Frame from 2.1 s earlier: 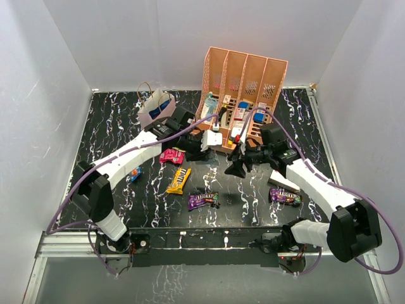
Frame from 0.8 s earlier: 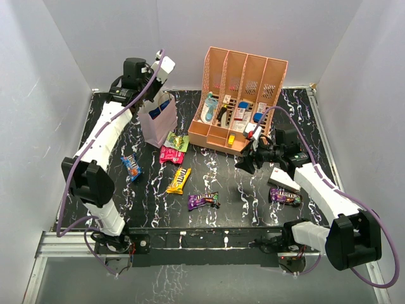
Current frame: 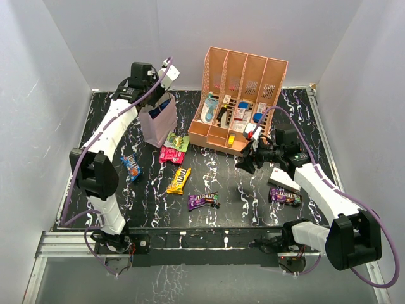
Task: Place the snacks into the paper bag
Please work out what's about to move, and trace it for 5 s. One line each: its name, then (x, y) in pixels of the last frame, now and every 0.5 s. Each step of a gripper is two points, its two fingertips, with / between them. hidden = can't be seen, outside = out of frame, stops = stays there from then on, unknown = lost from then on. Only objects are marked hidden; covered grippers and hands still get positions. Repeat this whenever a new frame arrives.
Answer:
yellow M&M's packet: (179, 181) (179, 181) (179, 181) (179, 181) (179, 181) (179, 181) (179, 181) (179, 181) (178, 179) (176, 176) (173, 156)
robot's left gripper: (155, 94)/(158, 97) (156, 101)/(160, 104) (155, 99)/(161, 105) (148, 86)/(157, 95) (141, 107)/(155, 119) (167, 154)/(177, 169) (172, 168)/(184, 181) (171, 176)/(184, 188) (172, 178)/(181, 188) (172, 177)/(177, 184) (170, 163)/(174, 167)
robot's right gripper: (235, 164)/(241, 152) (235, 164)/(241, 152) (235, 165)/(241, 152) (236, 164)/(241, 152) (236, 164)/(242, 150) (236, 164)/(245, 146) (240, 162)/(251, 144) stops

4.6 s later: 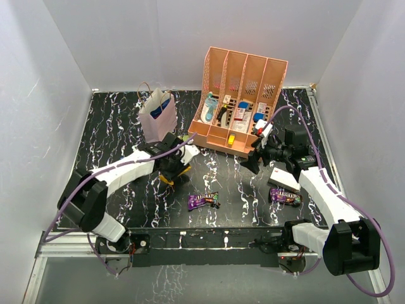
yellow M&M's packet: (175, 174) (172, 149) (165, 125) (154, 145) (147, 159) (147, 159) (147, 159) (147, 158) (148, 158) (147, 159) (148, 144)
robot's left gripper: (171, 174)/(175, 178) (168, 156)/(171, 160) (155, 126)/(160, 131) (137, 99)/(145, 105) (135, 117)/(147, 124) (139, 154)/(152, 161) (141, 162)/(153, 168) (142, 166)/(151, 171) (146, 167)/(149, 169) (144, 173)/(145, 173) (138, 156)/(140, 157)

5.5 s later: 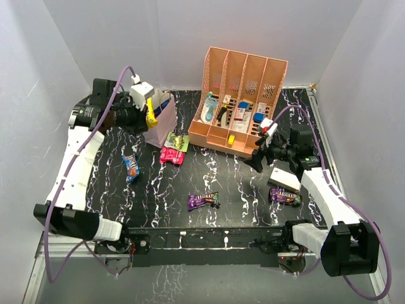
yellow M&M's packet: (151, 113) (151, 100) (151, 97) (154, 101) (155, 104) (156, 106) (152, 114) stops
robot's left gripper: (147, 128)/(148, 129) (155, 111)/(156, 112) (152, 109)/(153, 109) (153, 111)/(154, 112) (155, 115)/(156, 116) (151, 113)/(156, 115) (148, 107)/(153, 110) (147, 106)/(154, 110) (131, 124)/(145, 132) (121, 155)/(141, 161) (121, 163)/(141, 166)

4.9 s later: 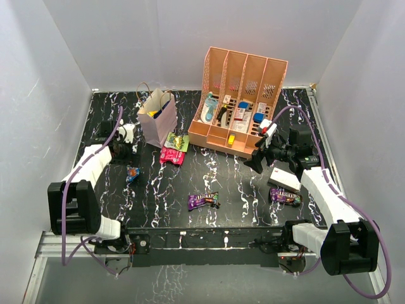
blue M&M's packet: (131, 168) (131, 168) (131, 168) (132, 168) (131, 167) (129, 167) (127, 147) (133, 118) (143, 100) hidden hidden
robot's left gripper: (120, 163)/(141, 166) (123, 164)/(141, 166) (123, 169)/(138, 172) (124, 171)/(135, 174) (125, 168)/(136, 170) (126, 172)/(132, 174) (124, 160)/(130, 162) (128, 118)/(135, 121) (135, 99)/(141, 104) (144, 93)/(150, 99) (146, 96)/(152, 102)

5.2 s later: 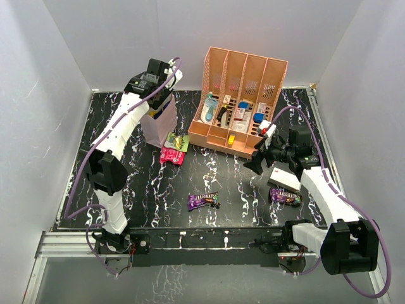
purple M&M's packet: (203, 201) (203, 201) (203, 201) (203, 201) (203, 201) (203, 201) (203, 201) (203, 201) (203, 201) (204, 200) (201, 193)
robot's left gripper: (146, 97)/(153, 103) (147, 100)/(154, 105) (147, 99)/(156, 106) (138, 94)/(152, 102) (130, 104)/(148, 113) (146, 124)/(163, 136) (170, 157)/(178, 175) (194, 177)/(195, 197) (200, 188)/(200, 207) (201, 191)/(202, 203) (197, 193)/(197, 200)
robot's right gripper: (243, 163)/(255, 146) (243, 163)/(254, 146) (243, 163)/(254, 146) (243, 158)/(254, 142) (242, 163)/(252, 146) (245, 174)/(253, 155) (242, 169)/(254, 151) (261, 145)/(279, 134) (266, 146)/(285, 136) (264, 147)/(282, 138) (264, 147)/(281, 137)

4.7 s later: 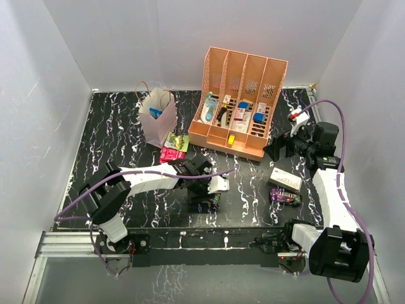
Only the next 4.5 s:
purple M&M's packet: (204, 199) (199, 188) (191, 167) (174, 119) (151, 92) (152, 87) (158, 91) (162, 96) (161, 108) (158, 112)
robot's left gripper: (201, 193)/(201, 201) (194, 193)/(195, 199) (188, 166)/(190, 171) (169, 120)/(173, 124) (142, 97)/(147, 100) (149, 94)/(154, 95) (155, 92)/(159, 94) (161, 98)/(165, 99) (160, 100)/(169, 103) (156, 99)/(169, 103)

